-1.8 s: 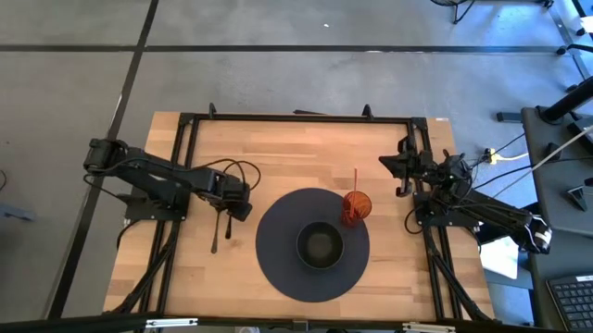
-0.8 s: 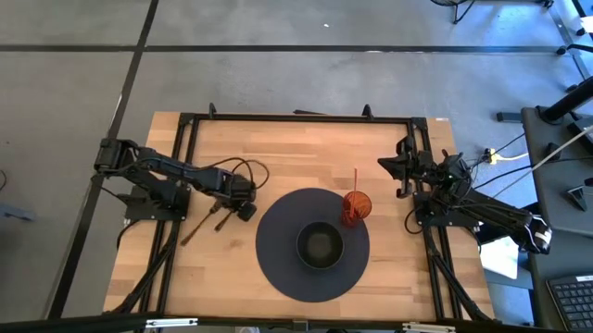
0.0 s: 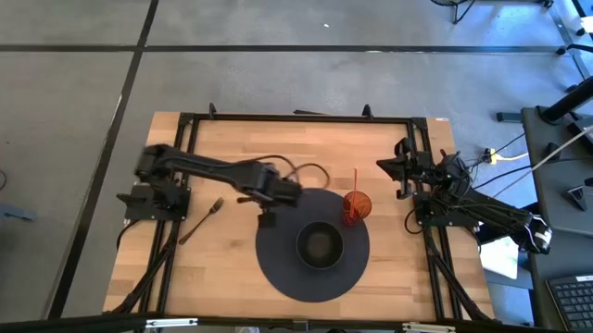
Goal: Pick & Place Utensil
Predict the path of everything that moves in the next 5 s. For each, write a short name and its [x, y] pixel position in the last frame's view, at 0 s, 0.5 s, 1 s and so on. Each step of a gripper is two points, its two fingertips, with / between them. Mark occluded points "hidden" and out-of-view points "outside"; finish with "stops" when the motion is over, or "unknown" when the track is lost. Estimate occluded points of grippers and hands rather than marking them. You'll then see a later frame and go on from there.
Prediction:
metal spoon: [264, 198] [293, 206] [306, 205] [309, 219] [308, 221] [314, 232] stops
robot's left gripper: [272, 198]/[272, 198] [308, 214]/[308, 214] [309, 211]/[309, 211] [314, 225]/[313, 225] [313, 228]/[311, 229] [314, 228]/[311, 229] [290, 211]/[289, 212] [246, 206]/[246, 206] [214, 221]/[215, 222] [207, 217]/[213, 222] [202, 216]/[208, 223]

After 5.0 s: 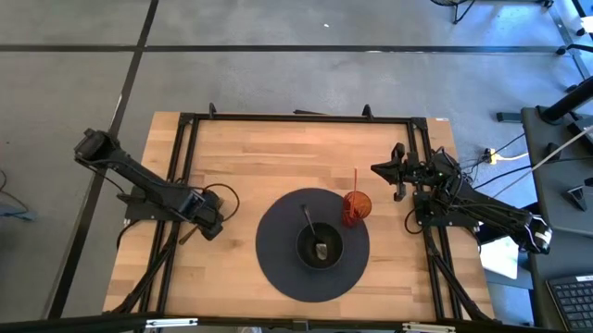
metal fork: [202, 221] [213, 216] [224, 211] [230, 212] [232, 214] [246, 213] [271, 211] [295, 220] [297, 224] stops
black bowl: [320, 245] [320, 245] [320, 245] [320, 245] [320, 245] [320, 245] [320, 245] [320, 245] [320, 245] [320, 245] [313, 235]
robot's left gripper: [202, 216]/[208, 223] [210, 221]/[210, 222] [226, 210]/[226, 210] [238, 212]/[238, 213] [237, 214]/[237, 214] [242, 212]/[242, 212] [270, 199]/[270, 199] [300, 227]/[300, 227] [305, 225]/[305, 225] stops

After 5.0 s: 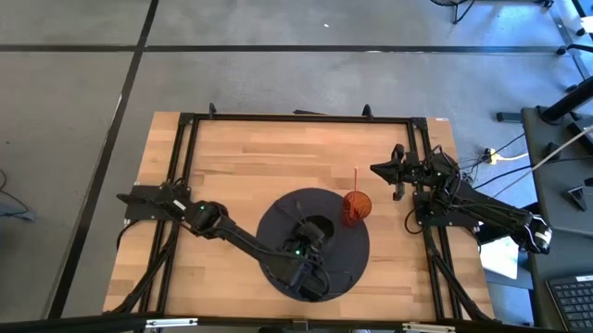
metal spoon: [307, 228] [293, 219] [280, 211] [277, 209] [277, 209] hidden hidden hidden hidden [277, 209] [277, 209]
metal fork: [300, 225] [286, 217] [272, 209] [269, 207] hidden hidden hidden hidden hidden [269, 207] [269, 207]
black bowl: [313, 235] [317, 224] [320, 213] [321, 211] [321, 211] [321, 211] [321, 211] [320, 210] [319, 213] [315, 233] [314, 238]
robot's left gripper: [306, 225]/[303, 228] [301, 227]/[301, 228] [270, 210]/[270, 210] [291, 201]/[291, 201] [303, 207]/[301, 213] [307, 220]/[301, 227] [309, 221]/[304, 227] [306, 223]/[304, 225] [304, 230]/[304, 230] [298, 249]/[297, 249] [297, 252]/[296, 253]

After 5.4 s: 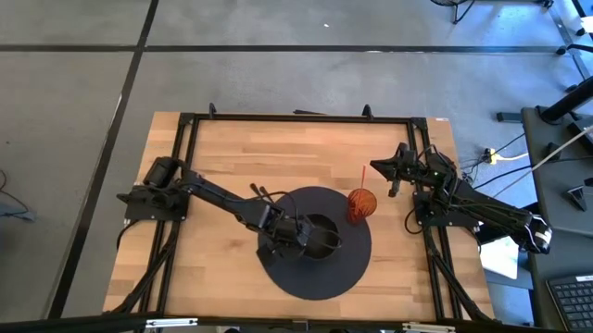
metal spoon: [278, 208] [278, 208] [278, 208] [278, 208] [278, 208] [278, 207] [281, 206] [294, 203] [308, 201] [316, 206] [317, 222]
robot's left gripper: [299, 248]/[295, 251] [274, 211]/[271, 215] [284, 207]/[282, 211] [282, 212]/[279, 216] [281, 213]/[279, 216] [277, 213]/[277, 213] [275, 206]/[275, 206] [287, 184]/[287, 184] [315, 207]/[315, 207] [318, 210]/[318, 210] [319, 214]/[316, 213]

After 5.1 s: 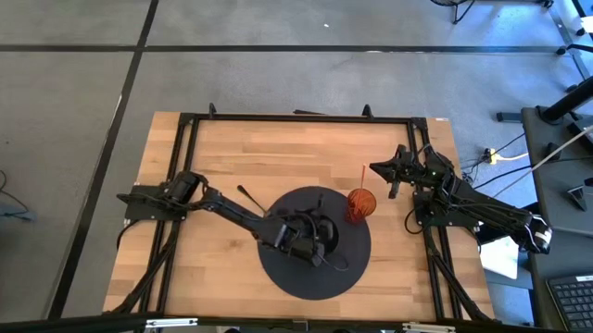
metal spoon: [317, 225] [317, 227] [317, 227] [317, 227] [317, 227] [317, 227] [317, 227] [317, 226] [305, 223] [287, 219] hidden
metal fork: [258, 205] [258, 205] [258, 205] [258, 205] [258, 205] [259, 203] [268, 193] [295, 186] [312, 200] [316, 212] [321, 216]
black bowl: [316, 237] [316, 237] [316, 237] [316, 237] [316, 237] [316, 237] [316, 237] [316, 236] [311, 231] [303, 229] [307, 232]
robot's left gripper: [319, 210]/[316, 209] [277, 198]/[275, 201] [273, 212]/[270, 218] [262, 206]/[257, 213] [263, 206]/[258, 212] [260, 210]/[259, 211] [264, 200]/[264, 200] [304, 189]/[304, 189] [315, 197]/[315, 197] [318, 219]/[318, 219] [320, 219]/[320, 219]

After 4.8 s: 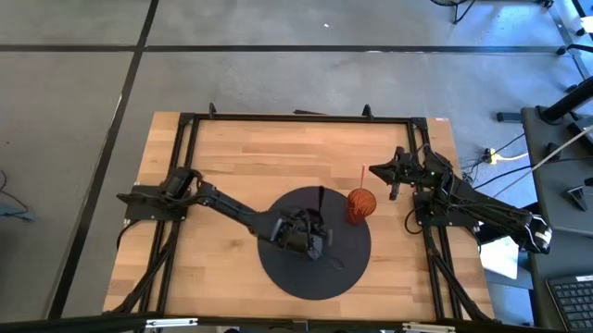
metal fork: [320, 215] [322, 218] [324, 222] [325, 224] stops
black bowl: [305, 230] [311, 234] [317, 237] stops
robot's left gripper: [320, 219]/[320, 218] [324, 222]/[324, 222] [328, 225]/[325, 223] [334, 228]/[329, 225] [331, 211]/[327, 210] [269, 218]/[269, 218] [249, 181]/[249, 182] [231, 177]/[231, 177] [235, 182]/[235, 182] stops
robot's right gripper: [369, 169]/[369, 168] [369, 169]/[369, 168] [369, 169]/[369, 168] [369, 169]/[369, 168] [369, 169]/[369, 168] [369, 168]/[369, 167] [373, 165]/[373, 165] [377, 173]/[377, 173] [376, 181]/[376, 181] stops

